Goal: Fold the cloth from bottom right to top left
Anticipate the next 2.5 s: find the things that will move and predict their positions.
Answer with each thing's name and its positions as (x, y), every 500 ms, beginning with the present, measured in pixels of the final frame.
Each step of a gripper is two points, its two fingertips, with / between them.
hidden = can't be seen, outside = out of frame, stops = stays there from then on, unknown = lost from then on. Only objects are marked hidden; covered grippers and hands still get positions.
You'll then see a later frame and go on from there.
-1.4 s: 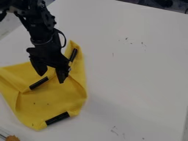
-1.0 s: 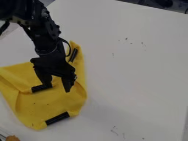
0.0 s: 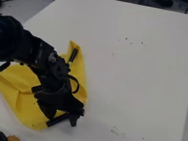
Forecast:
yellow cloth with black strips: (46, 88) (46, 89) (45, 86) (43, 75) (42, 71) (42, 70)
black robot gripper: (51, 118)/(73, 126) (58, 120)/(68, 122) (60, 110)/(65, 110) (53, 71)/(58, 69) (45, 64)/(51, 65) (39, 58)/(50, 65)

